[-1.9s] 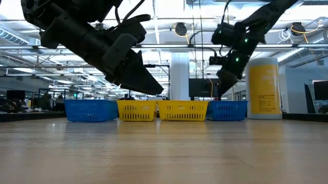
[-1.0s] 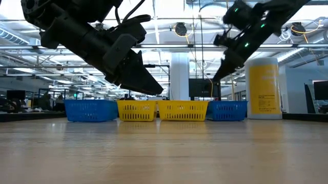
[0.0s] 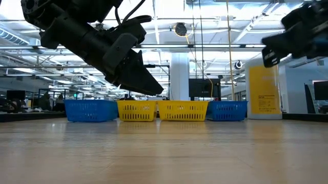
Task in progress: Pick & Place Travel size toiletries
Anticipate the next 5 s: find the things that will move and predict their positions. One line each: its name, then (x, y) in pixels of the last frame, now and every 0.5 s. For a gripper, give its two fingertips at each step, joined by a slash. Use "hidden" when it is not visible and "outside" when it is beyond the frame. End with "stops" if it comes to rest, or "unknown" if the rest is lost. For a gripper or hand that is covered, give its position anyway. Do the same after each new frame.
robot's left gripper: (158, 93)/(163, 91) (158, 94)/(163, 91) (162, 86)/(167, 82) (127, 60)/(127, 58) (91, 51)/(91, 51) (80, 45)/(80, 45) (82, 48)/(81, 48) (79, 45)/(77, 43) (72, 40)/(70, 39) (72, 41)/(72, 41) (73, 40)/(73, 40)
robot's right gripper: (260, 44)/(259, 44) (255, 51)/(255, 52) (258, 60)/(257, 60) stops

